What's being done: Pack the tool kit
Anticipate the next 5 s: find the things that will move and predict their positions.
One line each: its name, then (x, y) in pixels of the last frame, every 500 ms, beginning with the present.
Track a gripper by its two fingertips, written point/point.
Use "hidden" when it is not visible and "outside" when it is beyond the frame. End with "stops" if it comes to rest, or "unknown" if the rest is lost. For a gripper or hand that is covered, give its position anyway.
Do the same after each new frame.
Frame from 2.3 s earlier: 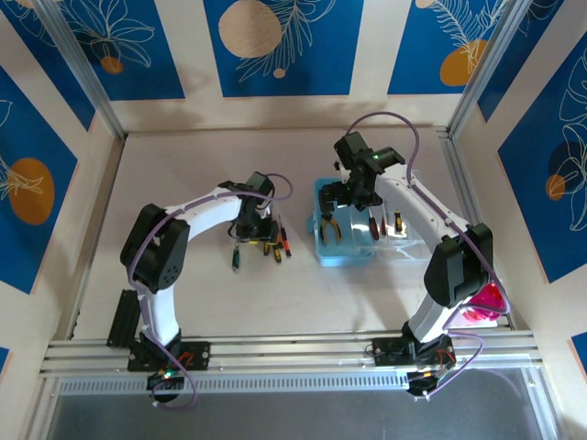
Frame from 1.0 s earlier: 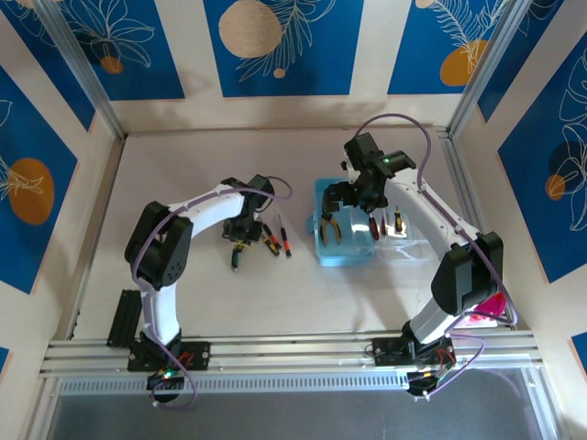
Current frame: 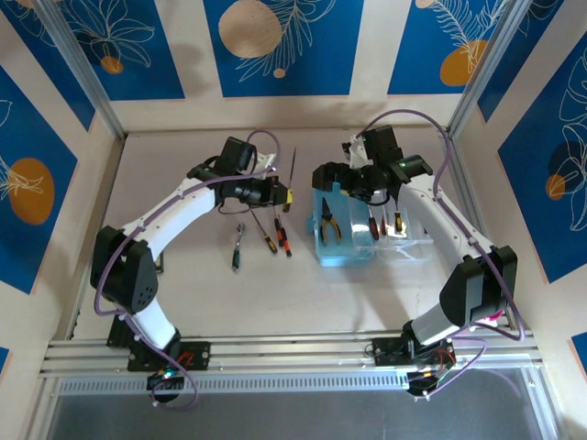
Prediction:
flat file with yellow-black handle: (291, 181) (299, 179) (308, 176) (334, 182) (365, 190) (395, 199) (392, 203) stops
robot's left gripper: (287, 200)/(288, 200) (305, 192)/(305, 192) (306, 194)/(307, 194) (239, 202)/(267, 197) (214, 221)/(245, 220) (216, 220)/(247, 218) (217, 221)/(248, 219) (219, 220)/(249, 218) (247, 231)/(275, 231) (266, 219)/(288, 219) (270, 224)/(281, 224)
robot's right gripper: (315, 185)/(342, 191) (304, 172)/(318, 179) (304, 176)/(304, 176) (368, 173)/(368, 173) (393, 192)/(393, 192) (395, 197)/(395, 197) (392, 203)/(392, 203) (385, 199)/(402, 199) (370, 179)/(404, 180) (360, 183)/(392, 186) (361, 183)/(391, 187)

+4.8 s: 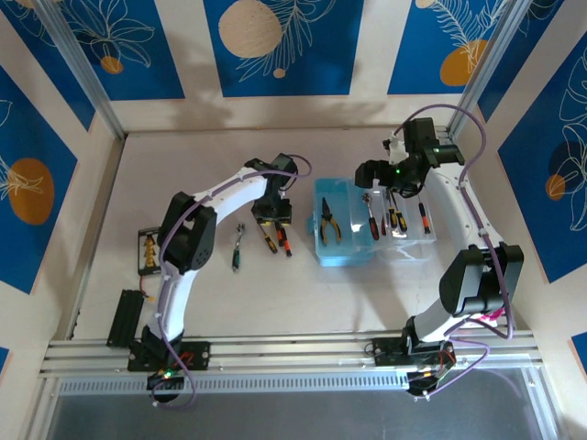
orange and black screwdriver: (278, 228) (278, 228) (278, 227) (276, 227) (273, 228) (292, 194) (305, 177) (309, 175) (311, 175) (339, 173) (387, 189)
robot's left gripper: (270, 224)/(283, 224) (269, 223)/(276, 223) (272, 223)/(279, 223) (273, 226)/(278, 226) (274, 225)/(275, 225) (290, 192)/(291, 192) (310, 174)/(311, 174) (311, 174)/(312, 173) (312, 173)/(312, 173) (299, 179)/(313, 171) (238, 191)/(268, 187)
robot's right gripper: (361, 183)/(392, 187) (361, 183)/(391, 187) (360, 183)/(390, 187) (359, 183)/(389, 188) (359, 183)/(389, 188) (326, 185)/(353, 185) (299, 190)/(310, 191) (304, 184)/(315, 184) (306, 185)/(311, 185) (316, 185)/(317, 185) (416, 196)/(416, 196)

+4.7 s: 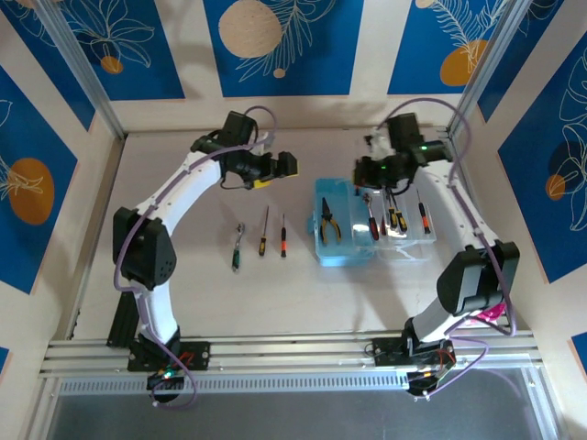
orange and black screwdriver: (358, 171) (407, 200) (424, 212) (419, 215) stops
ratchet wrench with green handle: (238, 247) (238, 247) (238, 247) (238, 247) (238, 247) (237, 247) (239, 240) (263, 206) (285, 186) (305, 175) (329, 179)
robot's left gripper: (270, 182)/(295, 174) (235, 193)/(266, 190) (234, 200)/(264, 198) (231, 207)/(261, 206) (229, 223)/(253, 222) (230, 240)/(247, 240) (237, 239)/(237, 239) (257, 215)/(257, 215) (300, 171)/(300, 171) (306, 163)/(306, 163) (278, 175)/(298, 168)
robot's right gripper: (356, 181)/(356, 181) (428, 208)/(429, 208) (422, 220)/(423, 220) (414, 218)/(431, 219) (385, 190)/(422, 189) (367, 197)/(403, 194) (366, 197)/(401, 193) (346, 196)/(378, 193) (311, 188)/(333, 187) (296, 189)/(305, 190) (308, 191)/(312, 191)

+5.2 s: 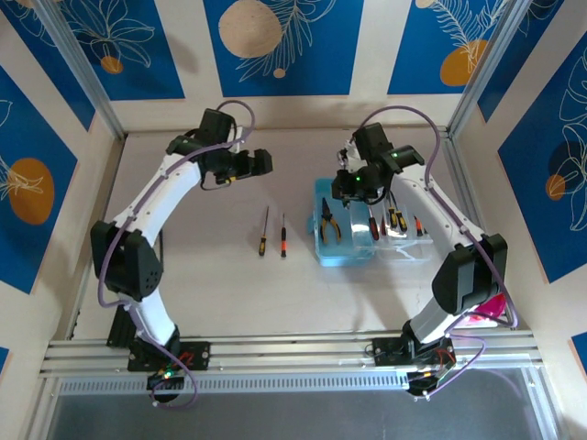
ratchet wrench with green handle: (345, 181) (364, 204) (360, 214) stops
thin file with yellow-black handle: (265, 232) (265, 232) (265, 232) (265, 232) (265, 232) (263, 232) (260, 231) (296, 179) (309, 164) (310, 161) (311, 159)
robot's left gripper: (240, 176)/(270, 170) (225, 204)/(256, 199) (226, 205)/(257, 202) (230, 209)/(261, 206) (245, 229)/(267, 229) (255, 243)/(268, 243) (258, 242)/(259, 242) (296, 187)/(297, 187) (311, 175)/(312, 175) stops
robot's right gripper: (336, 195)/(341, 195) (360, 216)/(365, 216) (358, 221)/(366, 220) (346, 213)/(375, 211) (337, 204)/(370, 202) (336, 204)/(369, 202) (336, 205)/(369, 203) (319, 196)/(346, 195) (311, 192)/(327, 192) (307, 193)/(317, 193) (310, 188)/(313, 188)

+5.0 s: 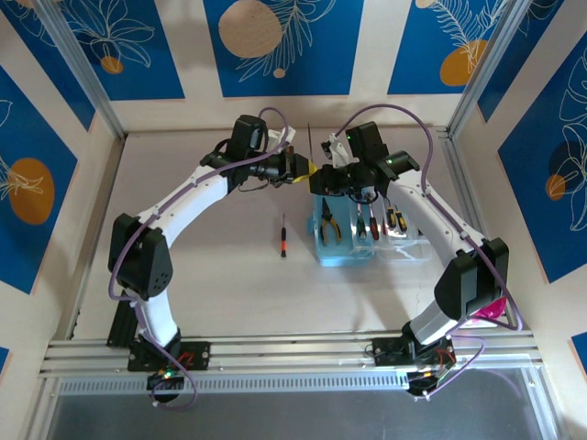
thin file with yellow-black handle: (311, 159) (351, 166) (392, 192) (398, 205) (396, 206) stops
orange and black screwdriver: (283, 237) (283, 237) (283, 237) (283, 237) (283, 237) (283, 237) (279, 236) (275, 236) (296, 212) (315, 188) (324, 173)
robot's left gripper: (314, 173)/(315, 173) (271, 160)/(294, 150) (240, 196)/(269, 191) (249, 205)/(278, 204) (254, 212)/(284, 212) (263, 231)/(287, 233) (270, 242)/(286, 244) (272, 242)/(273, 242) (295, 219)/(295, 219) (322, 185)/(322, 185) (326, 180)/(326, 180)
robot's right gripper: (310, 188)/(313, 188) (345, 194)/(348, 194) (393, 218)/(396, 218) (396, 224)/(399, 224) (394, 225)/(408, 225) (384, 219)/(420, 219) (380, 218)/(415, 218) (376, 217)/(411, 216) (363, 210)/(397, 210) (332, 199)/(358, 199) (321, 196)/(334, 198)

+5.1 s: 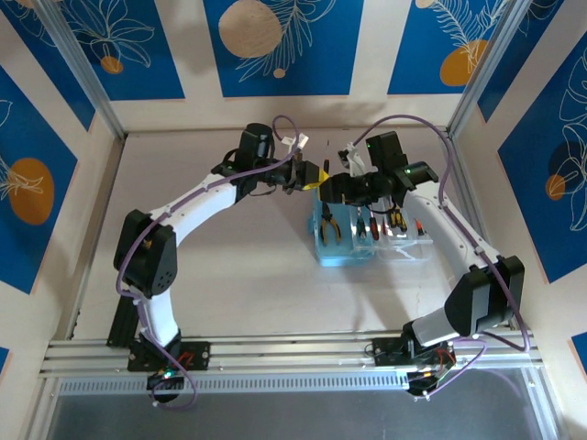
orange and black screwdriver: (326, 170) (360, 186) (394, 201) (421, 218) stops
robot's left gripper: (327, 181)/(327, 180) (327, 182)/(328, 182) (270, 188)/(296, 182) (261, 202)/(287, 200) (263, 204)/(289, 203) (265, 202)/(291, 200) (265, 203)/(291, 201) (265, 203)/(291, 202) (272, 206)/(298, 206) (281, 211)/(307, 212) (282, 211)/(307, 212)
robot's right gripper: (319, 196)/(331, 197) (322, 195)/(323, 195) (384, 198)/(386, 198) (426, 235)/(428, 235) (414, 233)/(417, 233) (418, 232)/(420, 231) (416, 230)/(423, 230) (408, 222)/(446, 225) (407, 247)/(432, 275) (413, 270)/(422, 293) (424, 266)/(428, 286)

